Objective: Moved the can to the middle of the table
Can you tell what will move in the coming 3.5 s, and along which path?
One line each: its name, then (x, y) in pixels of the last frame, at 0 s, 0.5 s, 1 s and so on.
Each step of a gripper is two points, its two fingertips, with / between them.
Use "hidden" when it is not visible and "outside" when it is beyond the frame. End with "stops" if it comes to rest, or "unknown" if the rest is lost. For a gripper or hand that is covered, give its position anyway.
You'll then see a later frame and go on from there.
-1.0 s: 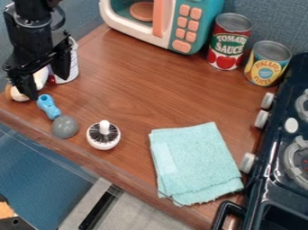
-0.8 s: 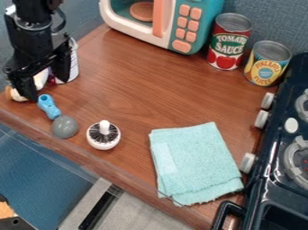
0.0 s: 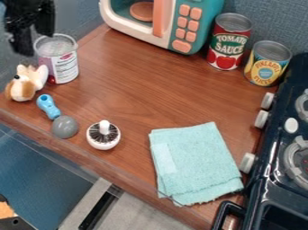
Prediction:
purple and white can: (57, 59) (57, 59) (57, 59) (74, 60) (120, 70) (166, 82) (192, 92) (218, 102)
black robot gripper: (27, 55)/(49, 36) (19, 46)/(30, 28) (23, 54)/(34, 37) (47, 61)/(60, 44) (94, 74)/(110, 56) (141, 79)/(159, 62) (163, 82)/(184, 67) (185, 86)/(208, 73)

